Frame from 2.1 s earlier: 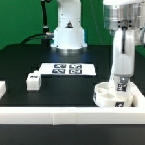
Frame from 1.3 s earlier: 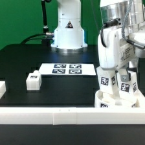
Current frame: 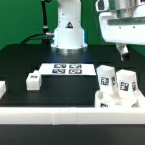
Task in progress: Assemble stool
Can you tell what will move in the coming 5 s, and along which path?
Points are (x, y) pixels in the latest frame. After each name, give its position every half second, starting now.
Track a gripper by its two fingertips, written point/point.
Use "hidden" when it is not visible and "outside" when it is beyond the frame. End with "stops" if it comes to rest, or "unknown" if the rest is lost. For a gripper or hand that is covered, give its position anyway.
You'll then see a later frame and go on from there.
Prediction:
gripper: (128, 61)/outside (121, 66)/outside (116, 68)/(144, 66) (117, 73)/(136, 68) (117, 77)/(133, 71) (116, 76)/(134, 72) (122, 74)/(144, 71) (121, 74)/(144, 72) (115, 78)/(142, 77) (120, 79)/(139, 78) (122, 79)/(136, 79)

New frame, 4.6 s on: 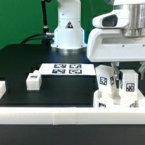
round white stool seat: (114, 101) (114, 101) (114, 100) (114, 99) (113, 97) stops
white tagged stool leg: (106, 81) (106, 81) (106, 80) (107, 79) (109, 77) stops
gripper: (120, 79)/(138, 78) (122, 78)/(137, 79) (127, 77)/(138, 79) (132, 76)/(138, 80) (135, 77)/(133, 80) (136, 77)/(131, 80) (127, 63)/(119, 66) (117, 58)/(109, 60) (102, 59)/(95, 61) (67, 63)/(61, 65) (63, 64)/(66, 66)

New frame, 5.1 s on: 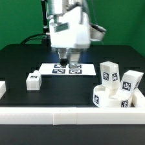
gripper: (64, 65)/(72, 67) (54, 67)/(75, 69) (43, 68)/(68, 70) (16, 70)/(40, 73) (14, 70)/(39, 73) (19, 73)/(43, 74) (22, 75)/(46, 74) (21, 74)/(44, 73) (21, 77)/(43, 77) (19, 82)/(41, 83) (23, 82)/(37, 83)

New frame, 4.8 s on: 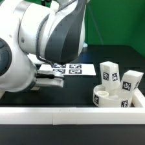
white tagged stool leg: (34, 81) (38, 76) (43, 72) (48, 69) (53, 68) (54, 72) (66, 67) (80, 64) (96, 68) (103, 71) (104, 74)
gripper: (21, 82)/(40, 83) (25, 82)/(36, 83) (39, 67)/(51, 68) (38, 72)/(51, 74) (47, 68)/(60, 68) (47, 67)/(61, 68) (59, 56)/(73, 57) (84, 57)/(99, 57) (96, 61)/(110, 61) (98, 64)/(112, 65) (98, 67)/(112, 67)

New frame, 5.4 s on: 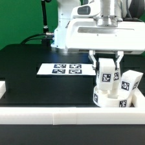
white tagged stool leg: (106, 76) (104, 77) (103, 78) stops
gripper: (99, 69)/(113, 69) (96, 71)/(111, 71) (92, 63)/(118, 63) (85, 54)/(113, 54) (82, 55)/(110, 55) (83, 57)/(110, 56) (87, 57)/(114, 55) (88, 58)/(115, 56) (94, 56)/(117, 59) (92, 61)/(116, 64) (90, 65)/(115, 68)

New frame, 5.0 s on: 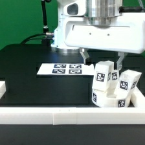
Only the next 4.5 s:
white tagged stool leg: (103, 78) (102, 77) (102, 78) (103, 78) (104, 79) (104, 79) stops
gripper: (90, 65)/(115, 68) (94, 68)/(109, 71) (96, 68)/(108, 71) (100, 69)/(103, 73) (104, 69)/(99, 74) (106, 70)/(97, 74) (106, 70)/(96, 73) (109, 69)/(93, 74) (113, 53)/(102, 58) (104, 56)/(108, 57)

